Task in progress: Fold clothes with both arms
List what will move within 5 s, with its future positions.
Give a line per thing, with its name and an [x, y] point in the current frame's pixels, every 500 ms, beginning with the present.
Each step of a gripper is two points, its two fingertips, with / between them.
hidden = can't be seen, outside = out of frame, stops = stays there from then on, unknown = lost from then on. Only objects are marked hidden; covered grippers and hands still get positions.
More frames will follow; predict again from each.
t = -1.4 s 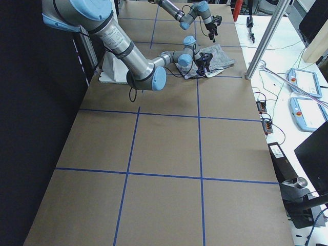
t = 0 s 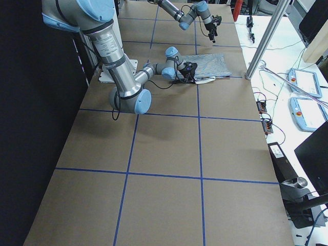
striped shirt: [203, 68] [199, 70] [195, 72] [190, 75] stops
robot's right gripper: [196, 81]/[196, 82] [186, 84]/[185, 85] [184, 87]/[183, 87] [181, 88]/[180, 90] [178, 79]/[176, 87] [174, 76]/[173, 82] [172, 80]/[173, 85] [172, 81]/[173, 85] [171, 81]/[172, 84] stops

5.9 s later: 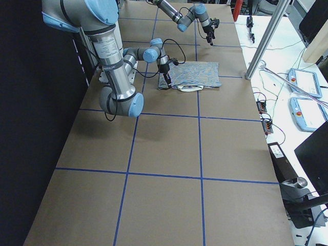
robot's right gripper: [170, 88]/[170, 88] [169, 89]/[169, 90] [173, 82]/[174, 84] [181, 79]/[182, 81] [184, 79]/[185, 82] [183, 81]/[184, 84] [183, 83]/[183, 83] [184, 83]/[184, 83] [181, 88]/[181, 88] [180, 89]/[181, 91] [186, 81]/[189, 87]

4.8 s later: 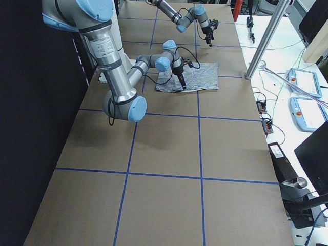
robot's left gripper: [213, 42]/[211, 48] [213, 42]/[211, 47] [213, 42]/[211, 47] [213, 42]/[210, 47] [213, 42]/[210, 47] [212, 41]/[210, 46] [198, 45]/[198, 48] [177, 53]/[177, 55] [168, 59]/[169, 60] [166, 61]/[167, 62] [165, 62]/[165, 63]
robot's right gripper: [182, 85]/[184, 89] [190, 81]/[193, 87] [191, 86]/[194, 91] [195, 91]/[198, 96] [202, 99]/[207, 104] [203, 93]/[208, 99] [188, 80]/[190, 89] [172, 70]/[170, 81] [168, 65]/[164, 76] stops

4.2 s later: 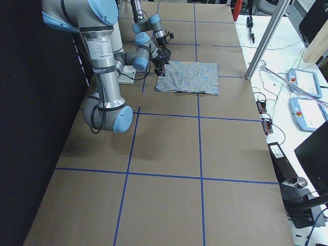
robot's right gripper: [168, 65]/[164, 76] [168, 65]/[164, 76] [168, 65]/[164, 76] [168, 65]/[164, 76] [167, 66]/[163, 77] [165, 72]/[160, 80] [165, 77]/[160, 83] [166, 80]/[161, 85] [166, 81]/[162, 86] [166, 82]/[162, 86] [164, 84]/[164, 85]

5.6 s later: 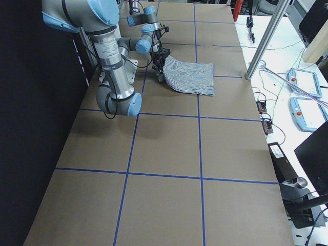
striped shirt: [188, 76] [182, 76] [177, 75] [176, 75] [178, 76] [179, 76] stops
robot's left gripper: [162, 55]/[162, 55] [155, 40]/[155, 40] [165, 46]/[166, 47] [177, 50]/[177, 50] [185, 57]/[185, 57] [187, 60]/[187, 60] [190, 53]/[190, 56] [194, 44]/[192, 48] stops
robot's right gripper: [162, 72]/[162, 73] [157, 63]/[156, 64] [163, 67]/[163, 67] [175, 71]/[175, 71] [184, 75]/[183, 76] [188, 77]/[187, 78] [190, 72]/[188, 77] [182, 69]/[181, 76] [180, 75]/[179, 81] [197, 83]/[197, 88] [214, 87]/[216, 93]

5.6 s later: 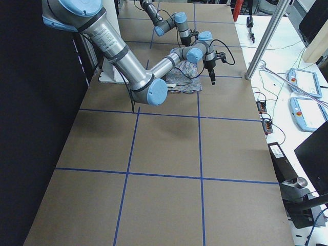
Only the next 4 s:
robot's left gripper: [190, 55]/[190, 59] [187, 59]/[187, 64] [185, 60]/[185, 66] [185, 61]/[185, 67] [196, 58]/[195, 64] [208, 49]/[207, 55] [207, 42]/[205, 48] stops
robot's right gripper: [211, 77]/[214, 85] [211, 78]/[213, 85] [210, 78]/[212, 85] [210, 79]/[212, 86] [210, 79]/[212, 86] [206, 76]/[207, 83] [196, 74]/[196, 82] [194, 79]/[193, 83] [193, 81]/[193, 83]

